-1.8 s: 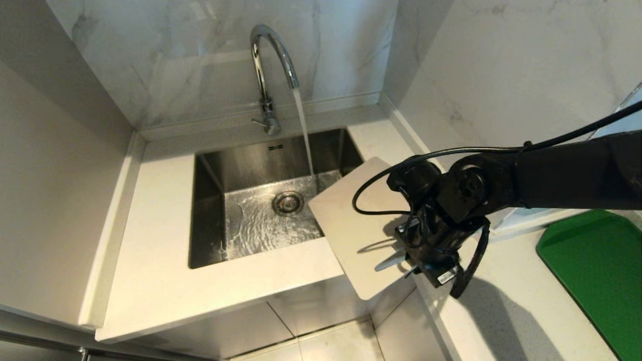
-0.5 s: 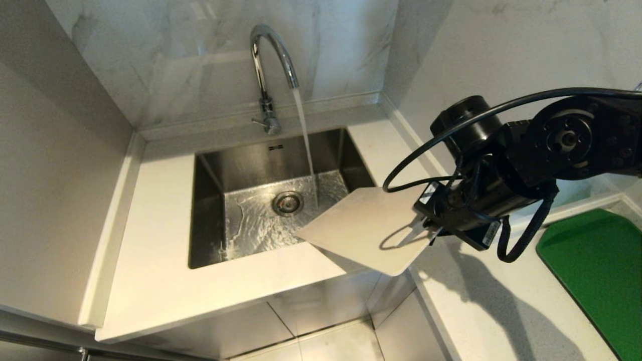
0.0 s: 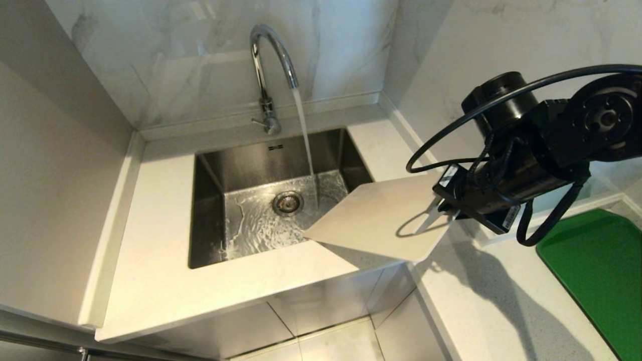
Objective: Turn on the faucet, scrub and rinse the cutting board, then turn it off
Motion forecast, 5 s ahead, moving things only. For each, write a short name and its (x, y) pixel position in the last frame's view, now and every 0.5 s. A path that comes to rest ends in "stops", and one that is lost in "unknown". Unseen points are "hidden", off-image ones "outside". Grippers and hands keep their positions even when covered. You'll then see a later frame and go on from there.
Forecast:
beige cutting board: (388, 214) (391, 211) (394, 209) (397, 205) (396, 193) (395, 182) (395, 179) (395, 176) (397, 181) (404, 192) (402, 206)
robot's right gripper: (453, 211) (457, 205) (459, 203) (463, 198) (455, 175) (451, 158) (453, 147) stops

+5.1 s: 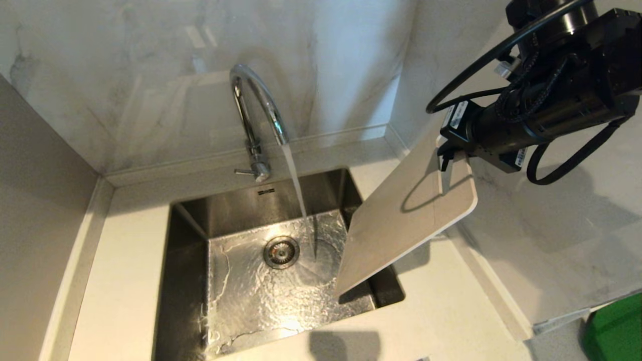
beige cutting board: (401, 208) (404, 211) (401, 212) (366, 193) (343, 190) (331, 199) (328, 203) (341, 199) (387, 220) (399, 237) (413, 257)
robot's right gripper: (454, 151) (454, 153) (462, 155) (430, 146) (393, 140) (375, 158) (375, 160) (386, 157) (448, 170) (455, 168) (466, 204)

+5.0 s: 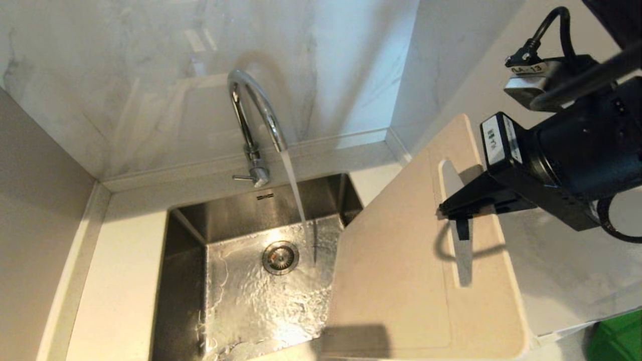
beige cutting board: (413, 257) (429, 260) (425, 249) (417, 236) (397, 215) (378, 199) (382, 207) (386, 215) (395, 218) (406, 218) (412, 219)
yellow and green sponge: hidden hidden hidden hidden (50, 225) (158, 176) (239, 182) (320, 188) (354, 212) (364, 243) (348, 273)
robot's left gripper: outside outside outside outside (29, 241) (157, 192) (250, 186) (326, 203) (368, 231) (370, 262) (342, 286)
robot's right gripper: (466, 204) (477, 198) (467, 189) (468, 184) (457, 157) (436, 145) (437, 144) (447, 161) (450, 152) (454, 146) (457, 144)

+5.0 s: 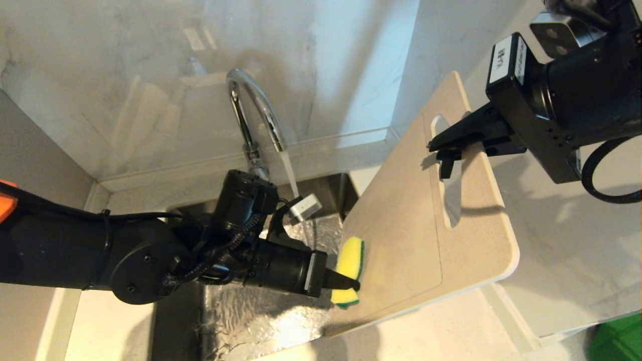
beige cutting board: (412, 219) (402, 216) (403, 218) (422, 216) (437, 215) (430, 218) (422, 221) (416, 222) (412, 222) (408, 221) (370, 211)
yellow and green sponge: (348, 273) (313, 271) (327, 161) (359, 179) (381, 196) (335, 206) (288, 215) (253, 220) (231, 220) (208, 220) (192, 213)
robot's left gripper: (342, 286) (302, 286) (322, 175) (380, 178) (377, 210) (328, 249) (274, 248) (245, 231) (226, 236) (204, 232) (183, 224)
robot's right gripper: (457, 144) (457, 142) (458, 143) (467, 137) (471, 132) (468, 132) (465, 140) (470, 153) (472, 152) (464, 152) (395, 131)

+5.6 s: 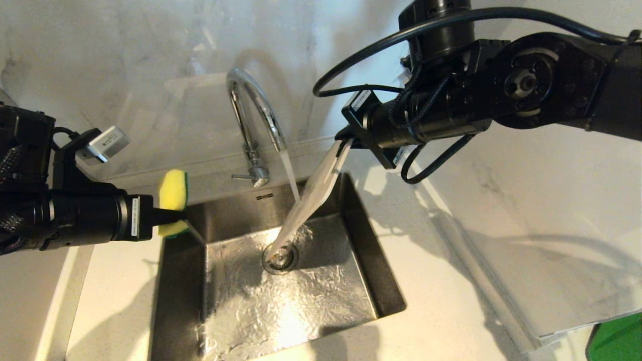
beige cutting board: (313, 196) (320, 201) (328, 207) (383, 207) (424, 251) (424, 286) (399, 299) (406, 319) (413, 345) (399, 357) (357, 340)
yellow and green sponge: (174, 204) (174, 206) (175, 209) (178, 209) (181, 207) (184, 202) (186, 196) (187, 194) (187, 193) (186, 192) (182, 191)
robot's left gripper: (167, 217) (165, 221) (167, 222) (170, 222) (175, 219) (177, 218) (180, 206) (181, 205) (181, 205) (181, 205) (176, 204)
robot's right gripper: (350, 137) (346, 145) (370, 141) (434, 130) (498, 166) (499, 200) (478, 256) (486, 281) outside outside (471, 340)

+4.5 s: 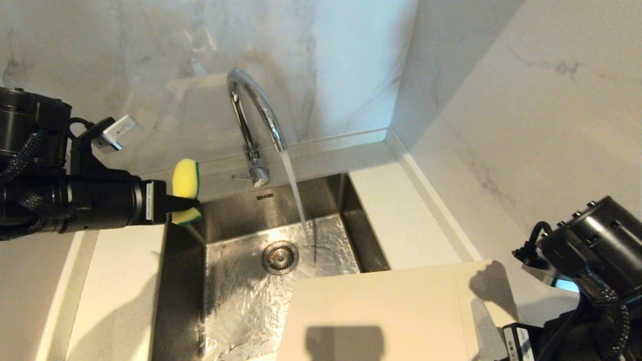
beige cutting board: (397, 357) (357, 341) (355, 356) (346, 355) (339, 352) (338, 343) (336, 334) stops
yellow and green sponge: (186, 192) (181, 190) (180, 187) (176, 192) (174, 196) (171, 199) (169, 201) (167, 200) (164, 199) (162, 197) (158, 197)
robot's left gripper: (180, 205) (176, 204) (174, 200) (172, 205) (167, 209) (164, 217) (163, 215) (163, 213) (160, 213) (158, 212) (154, 212)
robot's right gripper: outside (469, 338) outside (467, 359) (458, 355) (462, 344) (467, 322) (490, 269) (623, 251) outside outside

